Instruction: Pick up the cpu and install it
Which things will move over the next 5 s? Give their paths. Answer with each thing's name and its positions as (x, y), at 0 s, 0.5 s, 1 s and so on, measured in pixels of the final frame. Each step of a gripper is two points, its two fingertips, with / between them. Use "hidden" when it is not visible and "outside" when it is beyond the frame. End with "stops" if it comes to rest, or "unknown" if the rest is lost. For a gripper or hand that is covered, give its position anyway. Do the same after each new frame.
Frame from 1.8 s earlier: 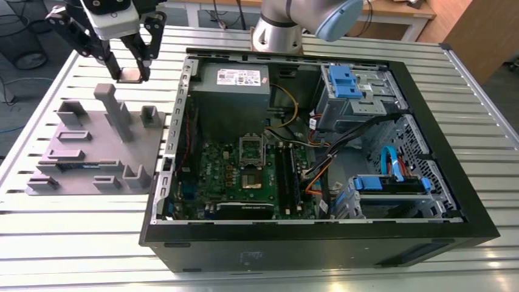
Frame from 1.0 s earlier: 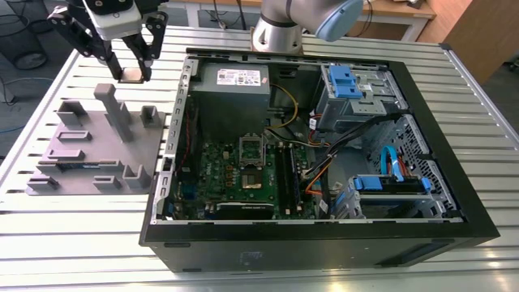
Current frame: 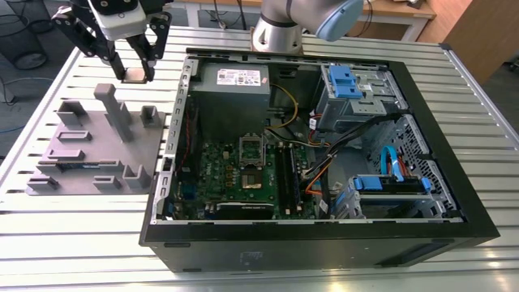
square silver CPU chip: (135, 75) (139, 76) (143, 76) (148, 76) (156, 77) (167, 77) (177, 78) (187, 78) (198, 79) (209, 80) (219, 80)
gripper: (154, 89)/(130, 89) (154, 89)/(130, 89) (158, 89)/(134, 89) (165, 89)/(141, 89) (173, 89)/(149, 89) (181, 89)/(157, 89) (190, 89)/(166, 89) (200, 89)/(177, 89) (212, 90)/(188, 90) (222, 90)/(199, 90) (232, 90)/(209, 90)

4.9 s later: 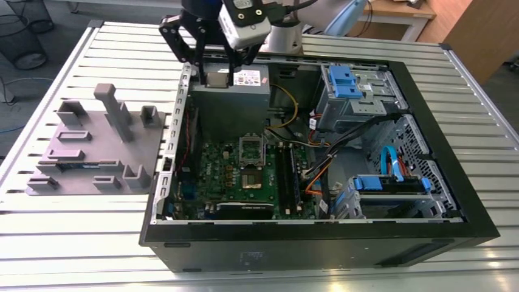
square silver CPU chip: (217, 80) (222, 80) (225, 81) (225, 81) (225, 82) (225, 82) (225, 83) (225, 83) (228, 83) (233, 84) (238, 84)
gripper: (230, 90)/(207, 90) (237, 90)/(214, 90) (238, 90)/(215, 90) (238, 91)/(215, 90) (238, 91)/(215, 91) (238, 93)/(215, 93) (238, 93)/(215, 93) (239, 93)/(216, 93) (241, 93)/(218, 93) (246, 93)/(223, 93) (251, 93)/(228, 93)

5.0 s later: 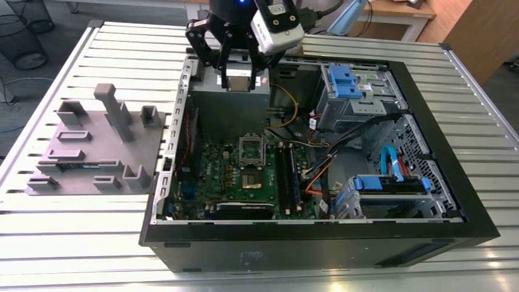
square silver CPU chip: (238, 84) (238, 84) (238, 85) (238, 88) (238, 91) stops
gripper: (251, 93)/(228, 93) (252, 93)/(229, 93) (252, 94)/(229, 94) (252, 97)/(228, 97) (252, 100)/(228, 100) stops

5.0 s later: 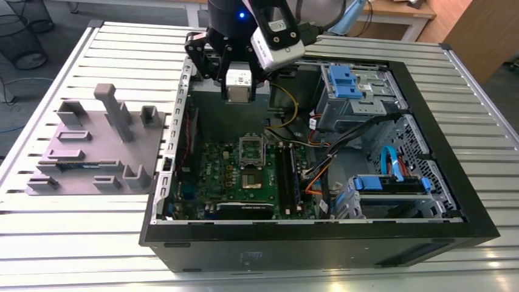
square silver CPU chip: (238, 95) (238, 95) (238, 97) (238, 98) (238, 98) (239, 100) (239, 104) (239, 109) (240, 115) (240, 118) (239, 121)
gripper: (252, 104)/(229, 104) (252, 104)/(229, 104) (252, 105)/(229, 105) (252, 106)/(229, 106) (252, 107)/(229, 107) (252, 108)/(229, 108) (253, 111)/(230, 111) (253, 116)/(231, 117) (254, 122)/(231, 122) (254, 127)/(231, 127) (254, 130)/(232, 130)

